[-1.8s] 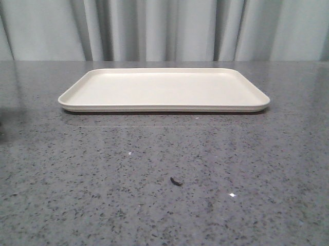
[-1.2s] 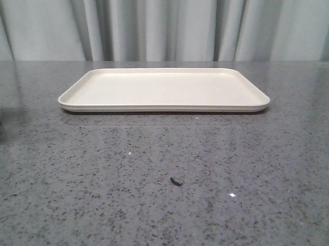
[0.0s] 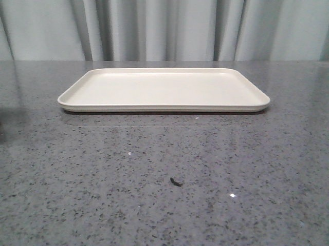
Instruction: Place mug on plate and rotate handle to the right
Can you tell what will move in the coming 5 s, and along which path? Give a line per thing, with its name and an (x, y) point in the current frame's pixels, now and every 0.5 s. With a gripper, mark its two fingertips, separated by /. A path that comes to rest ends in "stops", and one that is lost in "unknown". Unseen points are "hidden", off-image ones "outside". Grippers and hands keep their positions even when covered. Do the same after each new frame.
white smiley mug with black handle: hidden hidden hidden hidden hidden hidden hidden hidden (18, 28) (93, 44) (149, 59)

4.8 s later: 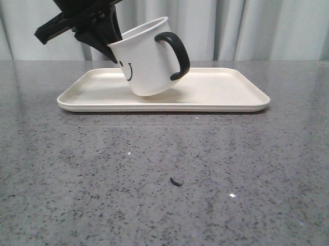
white smiley mug with black handle: (149, 57) (149, 61) (150, 66) (150, 69) (150, 69) (150, 69) (150, 69) (150, 69) (151, 69) (155, 67) (160, 65)
right gripper: outside outside outside outside outside outside outside outside (163, 51)/(193, 52) (172, 53)/(182, 53) (171, 51)/(176, 50)

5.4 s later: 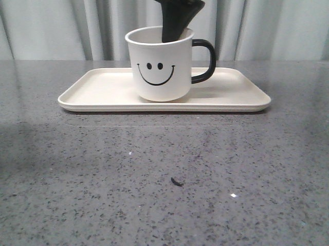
white smiley mug with black handle: (166, 64) (164, 59) (163, 66) (160, 69) stops
right gripper: (168, 49)/(173, 48) (166, 40)/(172, 41) (163, 47)/(171, 44) (161, 28)/(173, 21) outside outside outside outside outside outside outside

